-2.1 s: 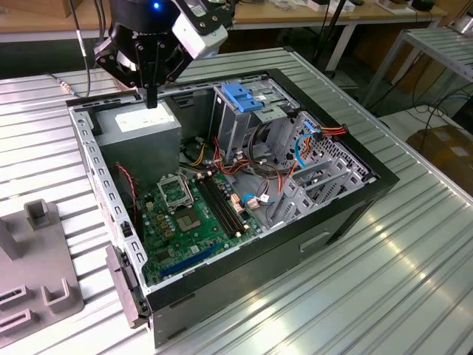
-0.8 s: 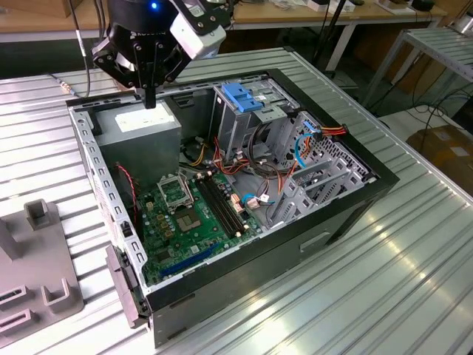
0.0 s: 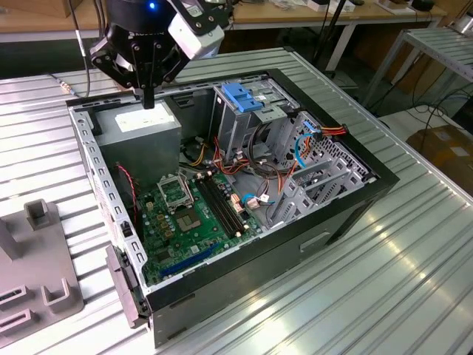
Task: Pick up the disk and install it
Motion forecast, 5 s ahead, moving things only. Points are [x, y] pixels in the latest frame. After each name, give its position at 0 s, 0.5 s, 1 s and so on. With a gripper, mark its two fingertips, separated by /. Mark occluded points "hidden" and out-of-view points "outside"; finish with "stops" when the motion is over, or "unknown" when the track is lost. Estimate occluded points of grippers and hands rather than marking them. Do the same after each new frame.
gripper: [150, 108]/[149, 108] [149, 108]/[149, 108] [148, 108]/[147, 108] [146, 108]/[146, 108] [142, 109]/[142, 109] [135, 111]/[135, 111] [126, 112]/[125, 113] [113, 115]/[113, 115] [112, 115]/[112, 115] [111, 116]/[111, 116] [98, 118]/[98, 118]

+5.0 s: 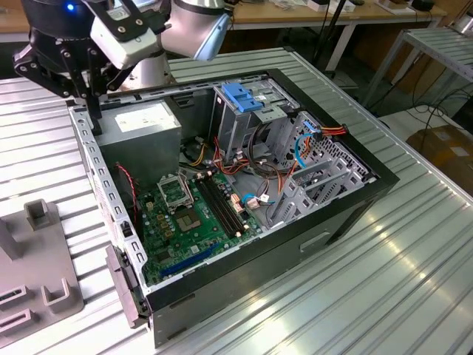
gripper: [98, 118]/[98, 118] [88, 120]/[88, 120] [79, 121]/[79, 122] [72, 123]/[72, 123] [60, 125]/[60, 125] [50, 127]/[50, 127] [34, 130]/[33, 130] [18, 133]/[17, 133] [4, 136]/[4, 136] outside outside

